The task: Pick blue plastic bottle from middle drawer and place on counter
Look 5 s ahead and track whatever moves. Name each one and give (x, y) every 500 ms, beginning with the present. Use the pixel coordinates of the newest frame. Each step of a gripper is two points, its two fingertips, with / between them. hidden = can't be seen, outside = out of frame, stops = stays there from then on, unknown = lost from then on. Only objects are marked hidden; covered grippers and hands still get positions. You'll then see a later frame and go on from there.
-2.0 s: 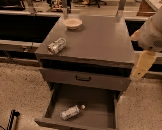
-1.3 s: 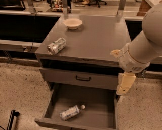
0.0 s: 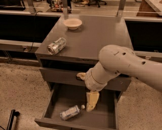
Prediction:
clear plastic bottle with blue label: (72, 112) (72, 112) (72, 112) (72, 112) (72, 112) (72, 112) (72, 112) (71, 112) (70, 111) (71, 108) (76, 105)
robot gripper with yellow fingers: (89, 110)/(77, 75) (80, 113)/(67, 81) (78, 113)/(65, 84) (79, 114)/(67, 87) (79, 117)/(68, 93) (78, 118)/(68, 96) (77, 118)/(68, 99) (76, 118)/(67, 102) (73, 115)/(67, 103) (74, 113)/(69, 103) (79, 110)/(75, 98)

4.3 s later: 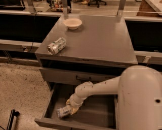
clear plastic bottle with blue label: (69, 110) (74, 106) (80, 102) (87, 95) (99, 80) (109, 67) (116, 55) (118, 48) (115, 46) (111, 46) (109, 46)
robot gripper with yellow fingers: (72, 113)/(67, 104) (77, 111)/(73, 100) (83, 108)/(79, 95) (90, 102)/(87, 87) (102, 87)/(97, 73) (112, 73)/(107, 60) (118, 61)/(112, 48) (119, 54)/(115, 42) (114, 52)/(114, 41) (109, 51)/(111, 41) (106, 51)/(109, 42)

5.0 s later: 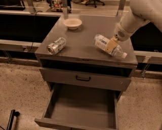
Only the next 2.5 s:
clear plastic bottle with blue label: (109, 46) (109, 47) (107, 48) stops
robot gripper with yellow fingers: (106, 51)/(109, 42) (105, 52)/(109, 41) (104, 54)/(110, 38) (105, 56)/(114, 37) (114, 60)/(124, 38) (121, 64)/(131, 39)

